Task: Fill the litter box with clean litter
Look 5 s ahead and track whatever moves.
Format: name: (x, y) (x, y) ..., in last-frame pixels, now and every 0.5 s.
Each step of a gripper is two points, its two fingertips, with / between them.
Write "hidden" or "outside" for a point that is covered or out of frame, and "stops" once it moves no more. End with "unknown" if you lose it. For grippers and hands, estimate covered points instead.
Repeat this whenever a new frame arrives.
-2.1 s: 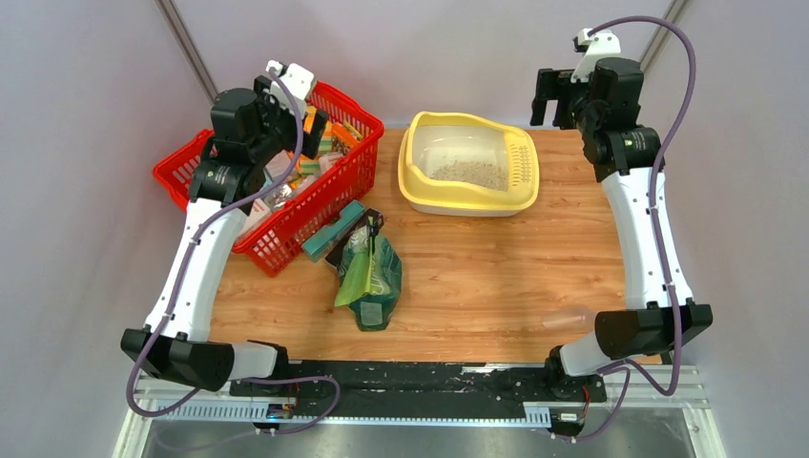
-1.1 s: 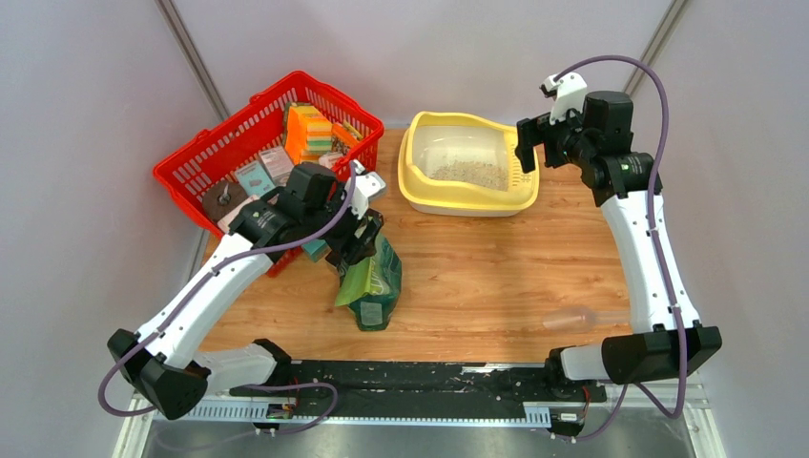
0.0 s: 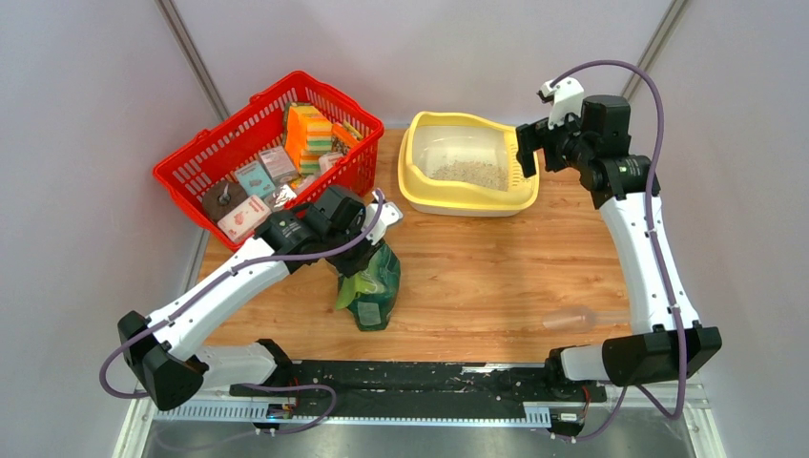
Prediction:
green litter bag: (369, 282) (369, 281) (376, 276) (391, 267) (395, 264) (402, 260) (426, 245) (441, 236) (446, 233) stops
black bag clip: hidden hidden hidden (415, 238) (419, 235) (427, 230) (452, 215) (467, 207) stops
robot's left gripper: (363, 261)/(366, 266) (361, 266)/(361, 266) (376, 253)/(376, 253) (383, 239)/(384, 245) (371, 247)/(373, 262) (380, 248)/(380, 248) (418, 220)/(418, 220) (437, 205)/(437, 205) (422, 173)/(429, 200) (386, 206)/(395, 232) (385, 206)/(395, 231)
robot's right gripper: (519, 156)/(557, 140) (518, 153)/(556, 136) (519, 154)/(557, 136) (519, 157)/(557, 138) (518, 157)/(556, 138) (518, 157)/(556, 138) (521, 157)/(559, 137) (519, 160)/(556, 139) (496, 189)/(518, 159) (486, 216)/(488, 184) (478, 222)/(476, 201)

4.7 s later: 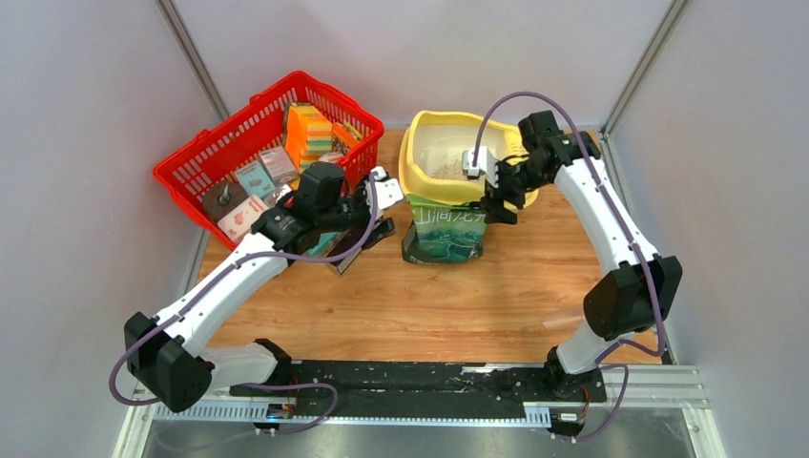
black bag clip: (471, 207) (472, 207) (473, 206) (480, 246) (491, 297) (501, 315) stops
robot's left gripper: (385, 206)/(395, 232) (385, 207)/(395, 232) (385, 209)/(395, 233) (385, 211)/(395, 235) (385, 212)/(394, 236) (385, 215)/(394, 239) (388, 216)/(397, 239) (395, 197)/(409, 218) (406, 190)/(422, 195) (403, 184)/(419, 186) (388, 197)/(404, 203)
robot's right gripper: (485, 221)/(485, 193) (478, 219)/(477, 202) (477, 206)/(477, 205) (493, 226)/(493, 225) (493, 293)/(493, 293) (507, 321)/(505, 316) (514, 296)/(513, 280) (515, 247)/(534, 226) (486, 203)/(502, 201) (481, 201)/(496, 201) (455, 198)/(462, 204)

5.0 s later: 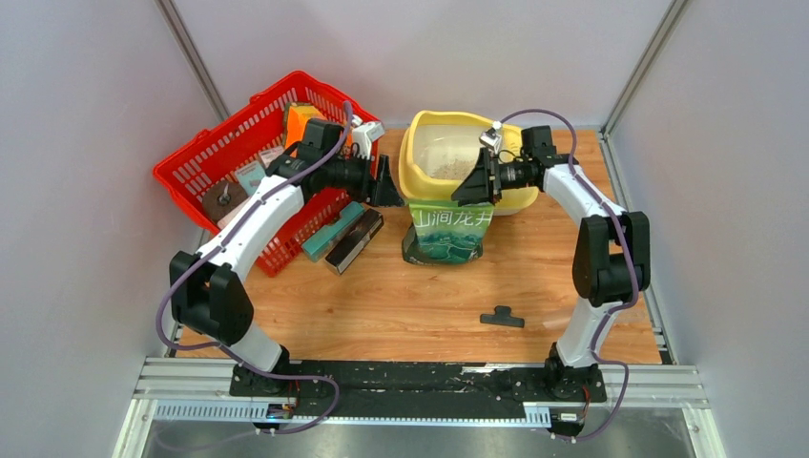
robot's left gripper: (388, 198)/(404, 203) (397, 201)/(412, 205) (418, 191)/(420, 190) (423, 181)/(423, 181) (421, 195)/(423, 202) (437, 187)/(438, 189) (434, 194)/(434, 194) stops
robot's right gripper: (453, 196)/(458, 204) (455, 178)/(453, 190) (457, 177)/(456, 188) (482, 167)/(502, 161) (485, 198)/(508, 189) (486, 197)/(510, 187) (491, 193)/(518, 181) (478, 202)/(505, 188) (467, 198)/(491, 188) (471, 201)/(499, 191) (494, 205)/(528, 188)

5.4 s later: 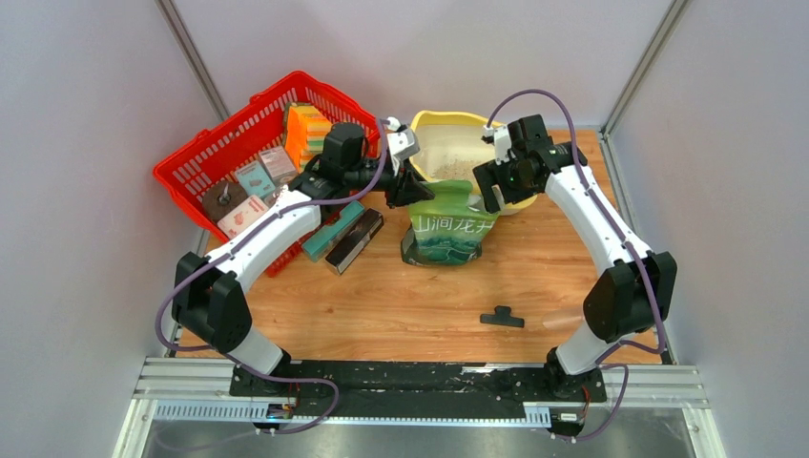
robot's left gripper: (433, 190)/(434, 195) (439, 182)/(441, 195) (444, 191)/(444, 193) (433, 191)/(433, 191) (428, 180)/(428, 180) (427, 169)/(427, 169) (424, 176)/(424, 176) (423, 176)/(423, 176) (424, 167)/(424, 172) (418, 139)/(424, 162) (420, 160)/(425, 181)
robot's right gripper: (487, 209)/(517, 195) (488, 213)/(500, 208) (495, 208)/(495, 208) (502, 206)/(502, 206) (499, 193)/(499, 193) (492, 200)/(492, 200) (487, 194)/(487, 194) (484, 194)/(484, 194) (482, 179)/(514, 167) (566, 264)/(598, 250) (601, 326)/(615, 298)

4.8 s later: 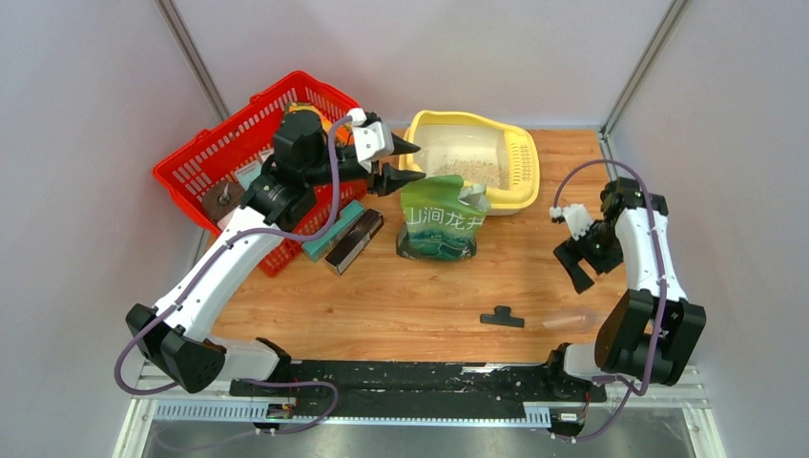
clear plastic scoop: (584, 318) (584, 318) (585, 306) (578, 259) (485, 186) (448, 177) (440, 183) (439, 184) (433, 174) (426, 163) (423, 159)
robot's left gripper: (420, 150)/(425, 173) (421, 162)/(426, 183) (420, 161)/(425, 182) (419, 156)/(423, 178) (410, 143)/(413, 168) (399, 155)/(397, 171) (404, 136)/(401, 149) (406, 159)/(404, 165) (410, 169)/(408, 172) (404, 168)/(404, 168) (369, 145)/(369, 145)
robot's right gripper: (578, 290)/(604, 270) (611, 327)/(623, 299) (613, 328)/(620, 305) (626, 283)/(629, 278) (510, 182)/(513, 175) (458, 210)/(459, 203) (459, 216)/(461, 210) (459, 219)/(461, 212) (459, 222)/(460, 215) (461, 211)/(470, 185) (495, 129)/(528, 101)

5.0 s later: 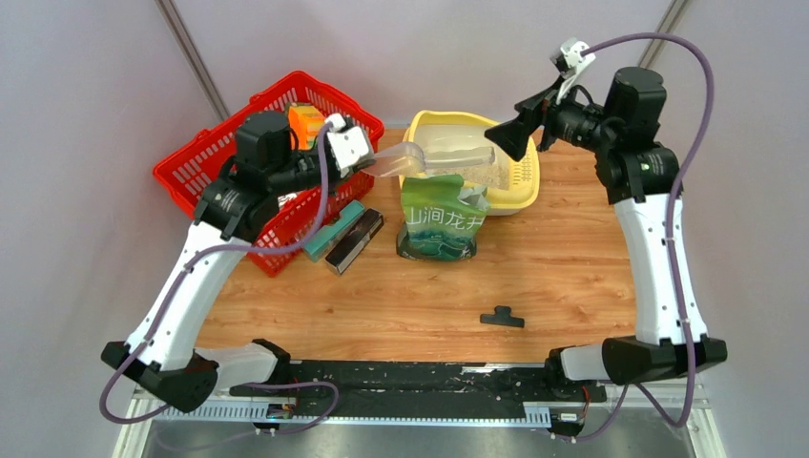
clear plastic scoop: (423, 159) (427, 144) (437, 141) (436, 140) (436, 140) (436, 142) (482, 143) (517, 146) (505, 166) (498, 179) (491, 192)
robot's left gripper: (374, 158)/(374, 158) (389, 161)/(389, 161) (401, 161)/(401, 161) (401, 160)/(401, 160) (401, 158)/(401, 158) (401, 159)/(401, 159) (394, 147)/(400, 165) (421, 175)/(423, 197) (424, 190)/(424, 190) (424, 190)/(424, 190) (424, 197)/(424, 197)
robot's right gripper: (487, 131)/(515, 106) (479, 126)/(492, 112) (455, 131)/(463, 121) (448, 132)/(453, 124) (450, 127)/(453, 122) (450, 131)/(452, 128) (495, 118)/(500, 117) (525, 136)/(533, 133) (512, 157)/(518, 155) (504, 165)/(510, 163) (496, 183)/(504, 180)

